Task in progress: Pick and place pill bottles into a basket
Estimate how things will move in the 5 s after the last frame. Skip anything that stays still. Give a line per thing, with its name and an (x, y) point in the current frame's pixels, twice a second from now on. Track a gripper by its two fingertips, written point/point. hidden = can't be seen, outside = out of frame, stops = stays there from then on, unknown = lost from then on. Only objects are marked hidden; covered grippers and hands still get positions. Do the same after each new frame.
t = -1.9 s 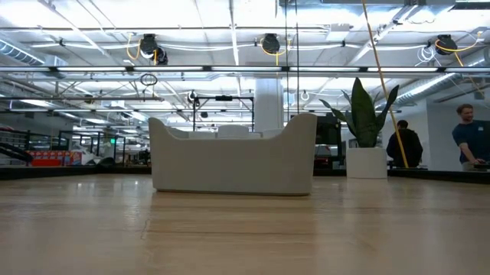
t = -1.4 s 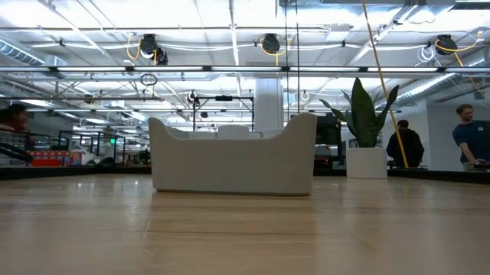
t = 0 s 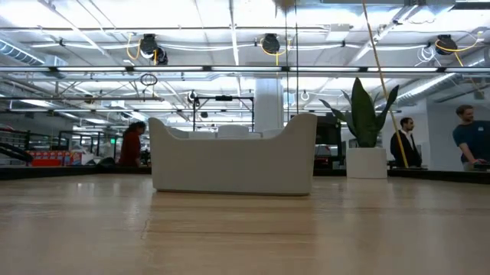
white pill bottle: hidden hidden (214, 9) (207, 19) (201, 49) (197, 92) (193, 117) (198, 144) (202, 155) stops
robot's right gripper: outside outside outside/(223, 0) outside (206, 49)/(209, 58) (200, 84)/(202, 90) (194, 108)/(197, 112) (198, 128)/(200, 131) (207, 159)/(209, 159) (203, 162)/(205, 163) (198, 151)/(201, 154)

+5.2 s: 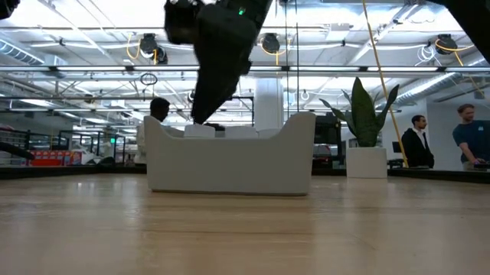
robot's left gripper: outside outside outside (94, 2)/outside (122, 69)/(103, 58) (146, 72)/(133, 63) (149, 73)/(138, 64) (148, 74)/(136, 67) (145, 61)/(135, 51) (140, 84)/(136, 76) (130, 89)/(128, 83)
robot's right gripper: (196, 125)/(199, 130) outside/(208, 15) outside outside (435, 17)/(402, 43) (435, 28)/(404, 49) (429, 46)/(402, 62) (433, 43)/(403, 59) (415, 66)/(391, 81) (410, 70)/(388, 84) (405, 75)/(385, 88)

